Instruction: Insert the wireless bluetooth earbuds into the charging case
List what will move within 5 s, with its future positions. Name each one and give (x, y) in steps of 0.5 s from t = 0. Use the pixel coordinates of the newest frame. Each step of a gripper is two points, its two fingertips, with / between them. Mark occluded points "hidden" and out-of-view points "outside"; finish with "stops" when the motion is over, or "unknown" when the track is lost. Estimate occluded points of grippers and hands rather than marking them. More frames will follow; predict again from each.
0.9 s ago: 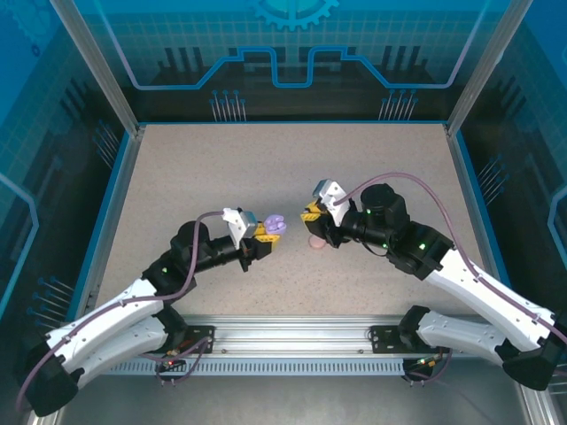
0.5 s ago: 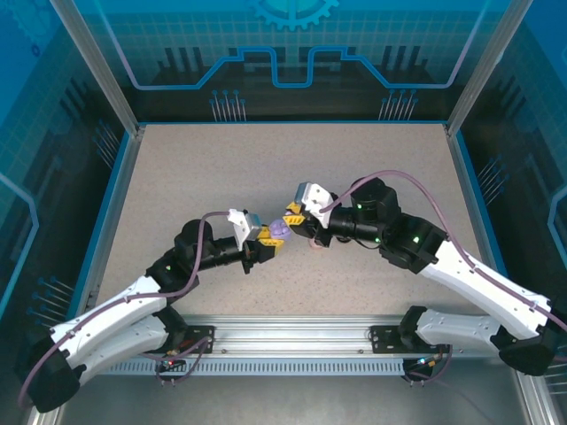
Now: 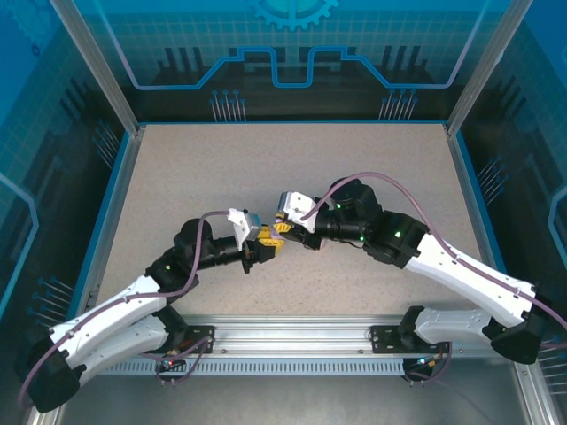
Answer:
purple charging case: (278, 229) (278, 228) (278, 228) (279, 228) (281, 228) (279, 228) (279, 231) (283, 243) (289, 250) (295, 250) (295, 251)
robot's left gripper: (281, 236)/(283, 241) (281, 235)/(283, 240) (282, 234)/(284, 240) (282, 234)/(284, 240) (282, 234)/(284, 240) (281, 234)/(283, 239) (281, 234)/(283, 240) (283, 242)/(285, 246) (286, 265)/(290, 266) (292, 258)/(298, 258) (274, 246)/(292, 247)
robot's right gripper: (277, 225)/(278, 218) (274, 228)/(276, 220) (276, 231)/(277, 224) (271, 232)/(275, 212) (295, 212)/(307, 185) (279, 237)/(284, 220) (280, 235)/(282, 222) (320, 216)/(344, 204) (349, 229)/(379, 228) (359, 232)/(389, 232) (368, 230)/(399, 231)

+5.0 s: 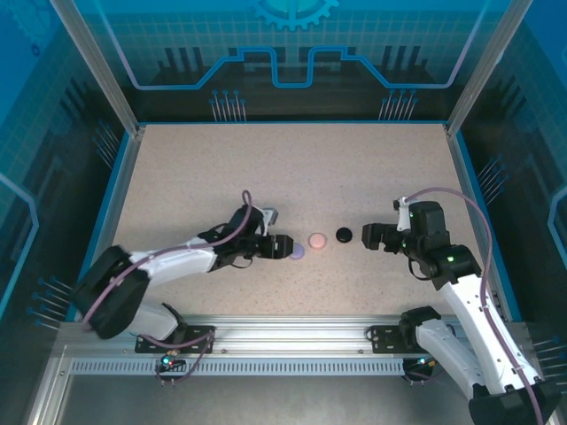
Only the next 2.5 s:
robot's left gripper: (274, 245)/(291, 246) (198, 200)/(229, 201) (179, 210)/(211, 210) (189, 200)/(220, 204) (182, 195)/(212, 194) (180, 198)/(209, 196)
robot's right gripper: (368, 230)/(400, 231) (378, 222)/(411, 222) (368, 209)/(398, 205) (366, 196)/(396, 192) stops

